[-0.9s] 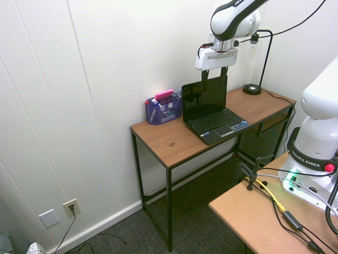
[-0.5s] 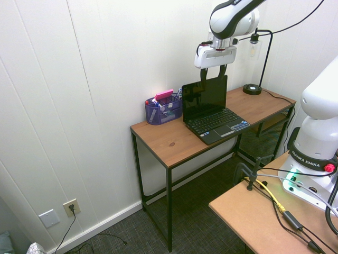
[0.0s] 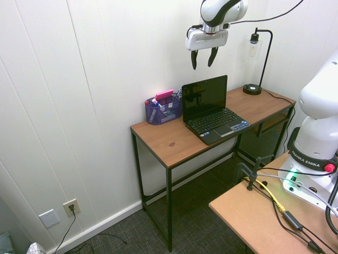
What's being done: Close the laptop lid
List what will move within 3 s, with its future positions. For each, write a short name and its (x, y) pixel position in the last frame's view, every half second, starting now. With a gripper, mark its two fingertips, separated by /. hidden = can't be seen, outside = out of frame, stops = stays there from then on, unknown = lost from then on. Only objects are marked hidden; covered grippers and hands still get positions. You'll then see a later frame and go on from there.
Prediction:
black laptop: (212, 110) (212, 110) (212, 110) (212, 110) (214, 115) (216, 121) (217, 125)
robot gripper: (194, 69)/(209, 66) (191, 80)/(205, 77) (194, 82)/(204, 80) (197, 82)/(201, 82) (202, 92)/(205, 91) (208, 103)/(210, 103) (212, 110)/(213, 110)

